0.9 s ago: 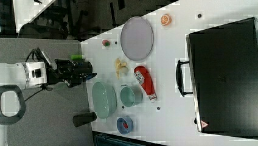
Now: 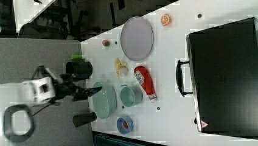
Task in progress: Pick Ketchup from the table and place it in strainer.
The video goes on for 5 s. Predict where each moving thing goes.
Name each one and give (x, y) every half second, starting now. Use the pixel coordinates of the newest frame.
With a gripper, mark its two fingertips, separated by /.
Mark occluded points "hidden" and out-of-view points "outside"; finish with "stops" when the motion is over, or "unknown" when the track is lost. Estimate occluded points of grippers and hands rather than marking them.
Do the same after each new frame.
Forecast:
red ketchup bottle: (145, 82) (145, 82) (145, 82) (145, 82) (145, 82) (132, 81) (116, 80) (102, 83) (96, 90) (91, 97) (94, 98)
robot gripper: (102, 88)/(93, 88) (124, 84)/(116, 84) (142, 80)/(136, 80) (146, 81)/(139, 81) (149, 82)/(141, 82) (137, 82)/(129, 82) (121, 81)/(113, 81) (108, 84)/(100, 85) (102, 91)/(94, 92) (95, 98)/(89, 99) (97, 96)/(89, 95)

